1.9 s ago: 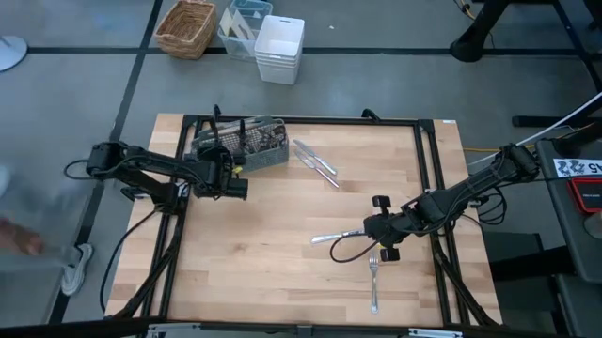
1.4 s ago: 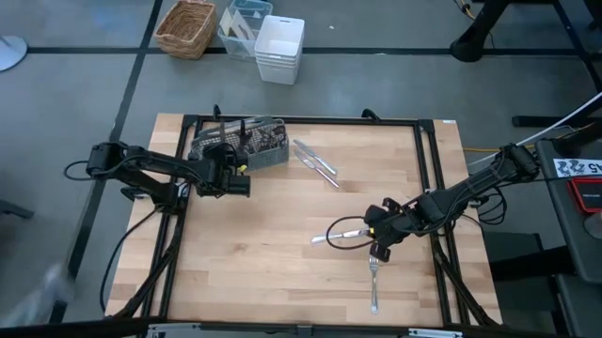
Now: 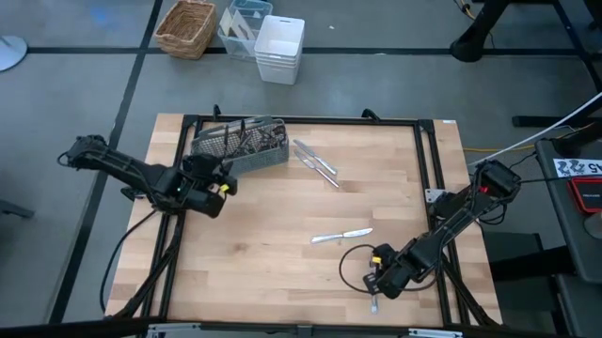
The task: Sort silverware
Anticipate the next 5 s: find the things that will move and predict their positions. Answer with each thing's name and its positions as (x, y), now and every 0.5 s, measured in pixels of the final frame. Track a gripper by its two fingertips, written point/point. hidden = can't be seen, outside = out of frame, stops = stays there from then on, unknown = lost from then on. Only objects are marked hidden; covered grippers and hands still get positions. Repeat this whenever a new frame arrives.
silver fork: (374, 283) (374, 283) (374, 283) (378, 281) (354, 253) (311, 206) (279, 167) (263, 138) (252, 137) (250, 141) (249, 142)
robot's left gripper: (225, 158)/(233, 162) (226, 161)/(234, 165) (226, 162)/(234, 167) (226, 162)/(234, 167) (226, 162)/(234, 167) (224, 167)/(231, 173) (225, 172)/(231, 178) stops
robot's right gripper: (381, 284)/(383, 283) (377, 282)/(381, 281) (370, 278)/(378, 275) (373, 277)/(378, 276) (367, 261)/(367, 261) (321, 204)/(321, 203) (271, 159)/(271, 159) (258, 129)/(258, 128) (250, 134)/(250, 133) (253, 138)/(253, 137) (253, 138)/(256, 131)

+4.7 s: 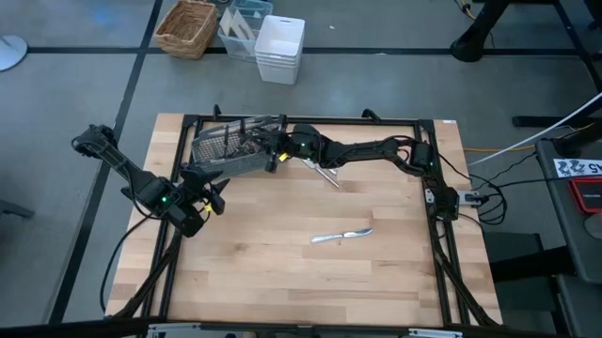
silver table knife: (342, 236) (342, 236) (342, 236) (342, 236) (342, 236) (342, 236) (342, 236) (341, 235) (332, 235) (312, 236) (292, 237)
robot's left gripper: (224, 172)/(230, 179) (224, 172)/(230, 179) (225, 173)/(231, 179) (269, 198)/(272, 208) (310, 225)/(311, 235) (337, 231)/(337, 241) (336, 228)/(337, 237) (331, 232)/(332, 238) (319, 238)/(319, 241) (292, 236)/(293, 240) (276, 237)/(276, 241)
robot's right gripper: (253, 140)/(253, 137) (252, 133)/(255, 125) (271, 137)/(273, 129) (313, 153)/(314, 145) (332, 210)/(330, 201) (370, 227)/(370, 218) (378, 236)/(379, 228) (376, 238)/(377, 230) (374, 240)/(375, 232) (371, 242)/(372, 233) (367, 243)/(368, 235)

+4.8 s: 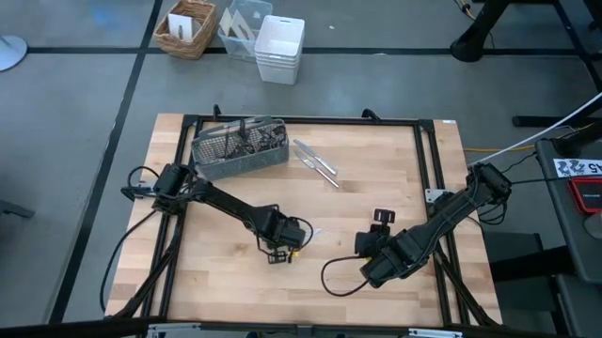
robot's left gripper: (275, 236)/(275, 239) (277, 236)/(278, 239) (278, 236)/(278, 238) (281, 230)/(281, 231) (291, 233)/(291, 236) (289, 233)/(290, 239) (288, 234)/(290, 240) (289, 236)/(290, 241) (286, 237)/(287, 239) stops
robot's right gripper: (368, 242)/(369, 234) (366, 243)/(367, 235) (366, 244)/(367, 235) (366, 243)/(367, 235) (366, 244)/(367, 235) (365, 239)/(366, 231) (370, 209)/(371, 200) (353, 223)/(351, 215) (350, 209)/(350, 202) stops

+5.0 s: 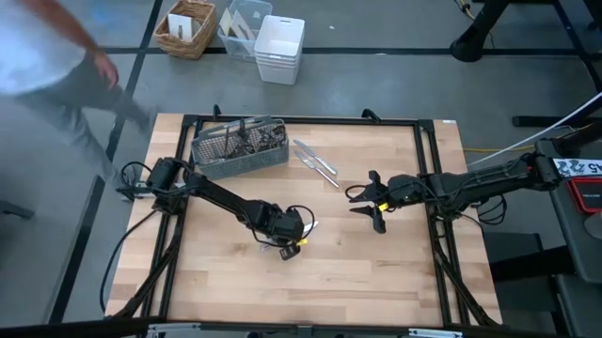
silver table knife: (290, 236) (291, 232) (287, 219) (272, 187) (235, 149) (214, 136) (211, 131) (215, 137) stops
robot's left gripper: (290, 234)/(290, 236) (290, 229)/(291, 230) (290, 224)/(291, 226) (276, 191)/(277, 192) (241, 147)/(243, 148) (223, 135)/(225, 135) (214, 137)/(215, 137) (219, 140)/(220, 140) (230, 142)/(231, 142) (237, 148)/(243, 150) (246, 165)/(252, 168)
robot's right gripper: (350, 210)/(350, 202) (350, 210)/(350, 202) (351, 210)/(351, 203) (351, 210)/(351, 203) (351, 210)/(351, 203) (351, 210)/(351, 203) (351, 210)/(351, 203) (351, 210)/(351, 203) (350, 196)/(352, 188) (342, 184)/(345, 177) (335, 175)/(339, 169)

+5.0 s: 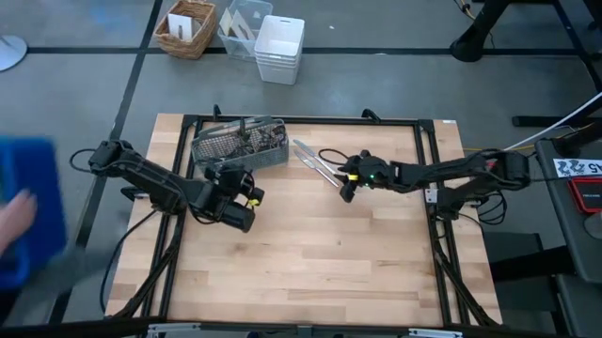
silver table knife: (316, 168) (316, 168) (316, 168) (317, 169) (315, 174) (314, 179) (312, 186) (300, 204) (275, 194) (272, 184) (270, 174)
blue plastic bin: (24, 208) (47, 42) (75, 2) hidden hidden (117, 26) stops
robot's left gripper: (246, 165)/(252, 168) (252, 169)/(258, 173) (252, 171)/(258, 175) (252, 171)/(258, 175) (252, 172)/(258, 176) (252, 181)/(258, 186) (252, 182)/(258, 186) (247, 192)/(253, 196) (234, 197)/(240, 201) (237, 191)/(242, 195) (241, 176)/(247, 180)
robot's right gripper: (335, 175)/(339, 169) (319, 171)/(323, 165) (317, 170)/(321, 165) (319, 171)/(322, 165) (319, 176)/(322, 171) (320, 191)/(321, 189) (317, 195)/(318, 193) (307, 207)/(308, 205) (282, 199)/(282, 197) (272, 178)/(272, 175) (271, 170)/(271, 167)

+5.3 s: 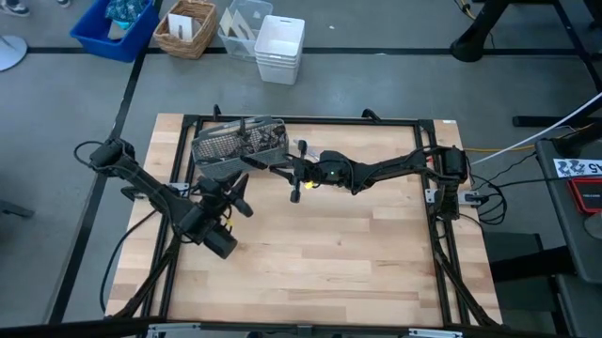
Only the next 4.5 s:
silver table knife: (268, 168) (268, 168) (267, 168) (267, 168) (266, 169) (262, 167) (256, 165) (218, 148) (202, 136) (198, 133)
robot's left gripper: (242, 171)/(248, 174) (246, 172)/(251, 176) (246, 164)/(252, 166) (247, 159)/(253, 161) (250, 160)/(255, 162) (252, 161)/(253, 161) (251, 160)/(251, 160) (228, 140)/(228, 140) (208, 129)/(208, 129) (204, 129)/(204, 129)
robot's right gripper: (271, 170)/(271, 167) (271, 170)/(271, 167) (271, 170)/(271, 167) (271, 170)/(271, 167) (270, 172)/(271, 169) (270, 172)/(271, 169) (270, 175)/(271, 168) (282, 178)/(284, 168) (294, 180)/(296, 171) (298, 180)/(300, 171)

